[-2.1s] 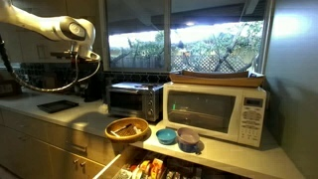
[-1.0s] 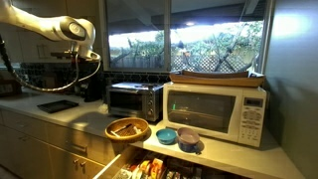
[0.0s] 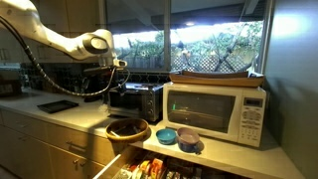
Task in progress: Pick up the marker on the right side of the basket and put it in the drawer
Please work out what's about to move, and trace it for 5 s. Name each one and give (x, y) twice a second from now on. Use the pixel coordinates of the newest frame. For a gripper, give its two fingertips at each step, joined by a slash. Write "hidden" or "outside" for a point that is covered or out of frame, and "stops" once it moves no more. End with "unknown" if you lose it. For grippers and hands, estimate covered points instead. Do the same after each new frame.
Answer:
gripper: (122, 100)/(108, 101) (127, 98)/(113, 101) (136, 107)/(123, 109) (137, 111)/(123, 112) (136, 115)/(120, 118) (139, 116)/(123, 120) (142, 122)/(130, 125) (140, 121)/(131, 123) (138, 125)/(129, 127) (140, 127)/(131, 129) (138, 128)/(133, 129)

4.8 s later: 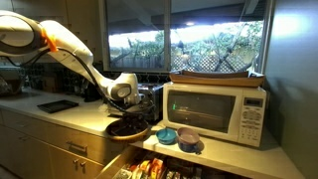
black and white marker: (136, 130) (136, 130) (133, 124) (123, 128) (125, 141) hidden hidden hidden hidden hidden hidden
gripper: (139, 128)/(132, 129) (137, 128)/(135, 129) (135, 117)/(132, 118) (125, 122)/(121, 123) (127, 129)/(124, 129) (148, 177)/(143, 177) outside outside outside outside outside

